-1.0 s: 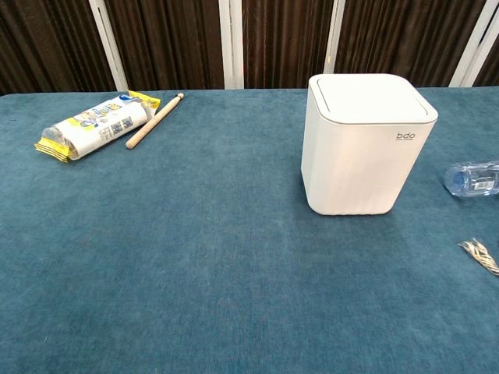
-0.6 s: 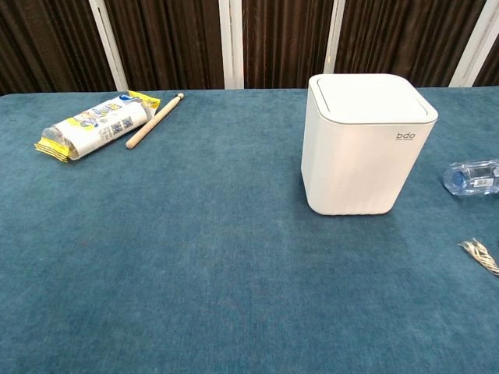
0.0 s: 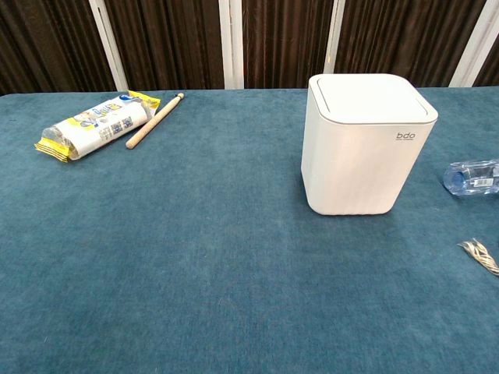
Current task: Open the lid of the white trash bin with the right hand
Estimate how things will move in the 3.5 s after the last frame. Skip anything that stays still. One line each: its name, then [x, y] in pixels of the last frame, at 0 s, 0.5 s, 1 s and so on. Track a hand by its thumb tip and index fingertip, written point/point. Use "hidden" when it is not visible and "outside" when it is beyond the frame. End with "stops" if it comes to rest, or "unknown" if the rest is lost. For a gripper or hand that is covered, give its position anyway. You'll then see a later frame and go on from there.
white trash bin lid: [370, 97] [370, 97] [370, 97] [370, 97] [370, 97] [372, 61] [366, 55] [364, 55]
right robot hand: outside outside [478, 110]/[412, 75] [445, 115]/[386, 90] [432, 123]/[379, 109] [470, 84]/[423, 34] outside outside

